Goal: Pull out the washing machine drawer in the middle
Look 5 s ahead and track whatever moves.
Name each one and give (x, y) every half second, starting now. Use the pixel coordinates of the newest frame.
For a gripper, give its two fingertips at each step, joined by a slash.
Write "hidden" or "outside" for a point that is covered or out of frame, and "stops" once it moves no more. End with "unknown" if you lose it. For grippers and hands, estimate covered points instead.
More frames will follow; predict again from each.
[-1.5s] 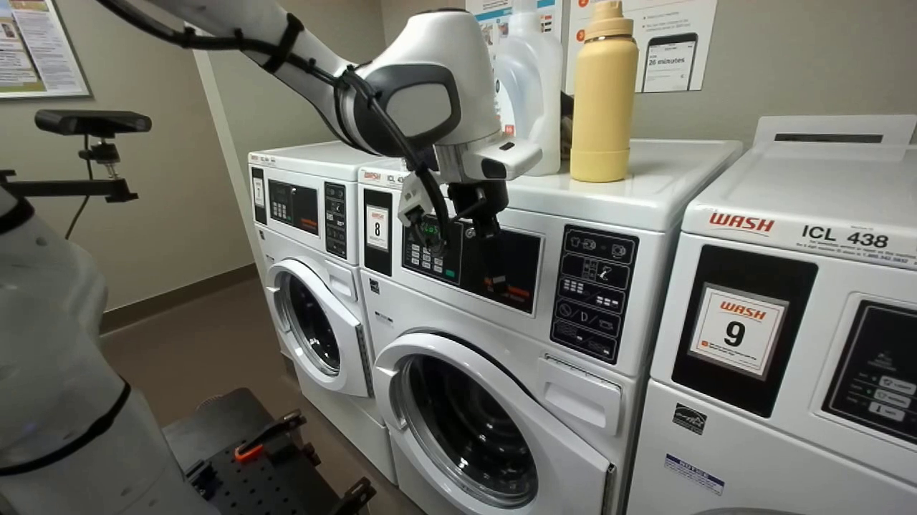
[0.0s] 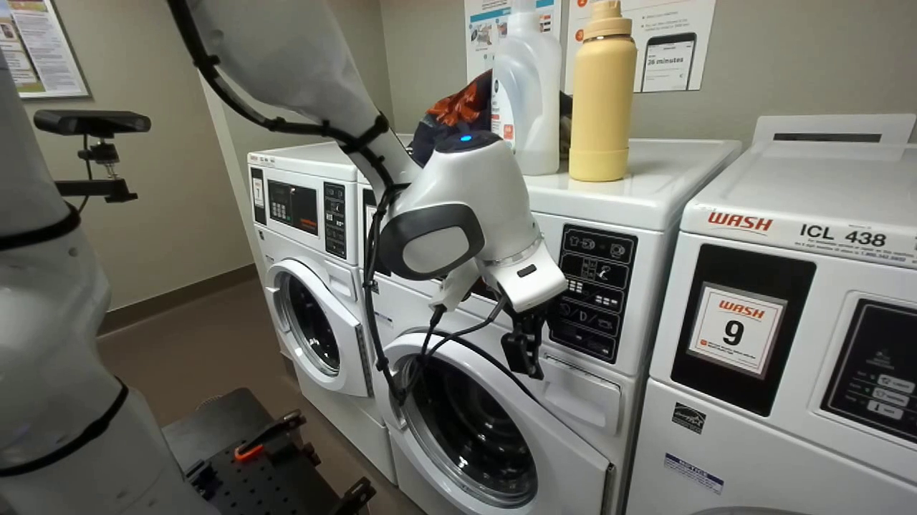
gripper: (539, 377)/(556, 332) (527, 382)/(551, 338) (534, 395)/(559, 350) (532, 399)/(558, 355) (542, 394)/(569, 350) (552, 411)/(582, 368) (556, 420)/(587, 376) (556, 424)/(587, 381) (557, 429)/(588, 385) (557, 431)/(590, 389) (552, 438)/(588, 399)

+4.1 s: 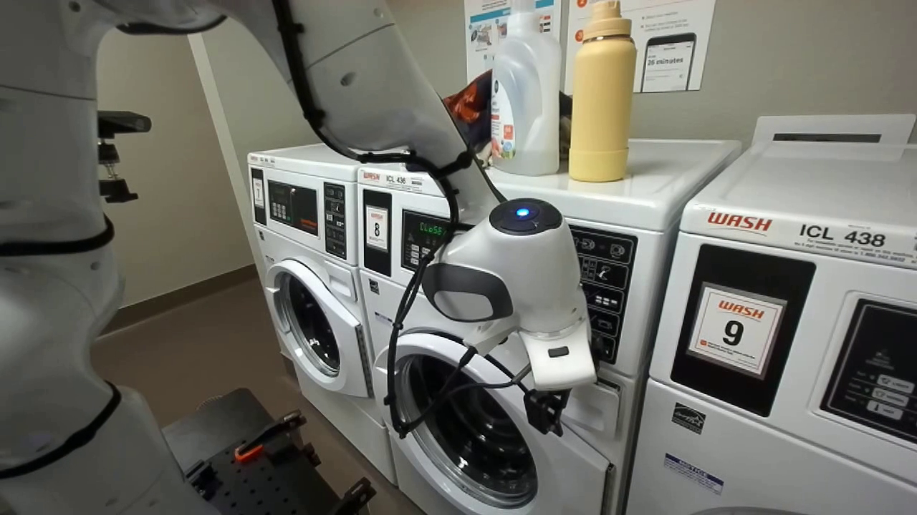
white detergent drawer: (580, 393) (577, 397) (574, 401) (571, 404) (566, 408) (562, 411) stops
gripper: (557, 432)/(589, 388) (557, 431)/(590, 389) (547, 450)/(585, 412) (542, 454)/(583, 420) (534, 458)/(577, 428) (527, 463)/(572, 435) (520, 466)/(566, 440) (520, 466)/(566, 440) (520, 465)/(567, 439) stops

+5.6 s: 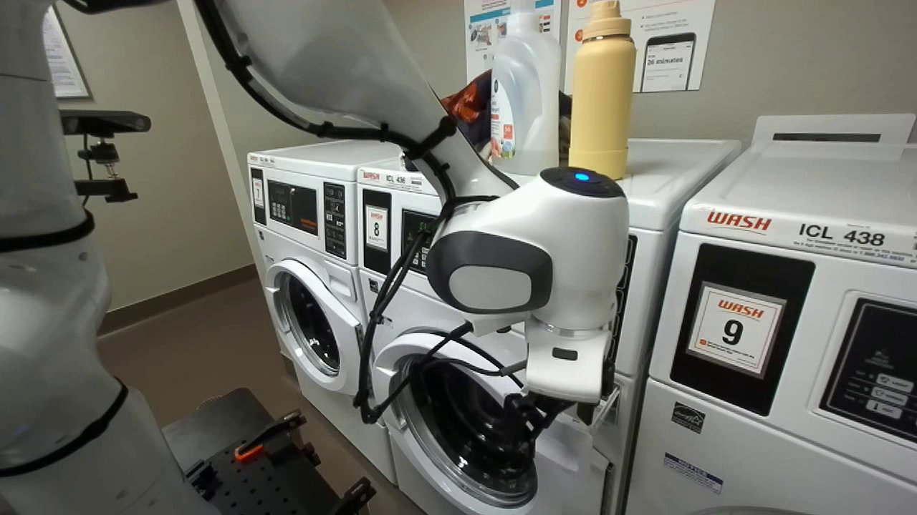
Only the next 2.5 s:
gripper: (530, 453)/(581, 421) (543, 415)/(584, 378) (531, 351)/(556, 317) (506, 311)/(523, 285) (475, 275)/(488, 259) (467, 246)/(475, 232)

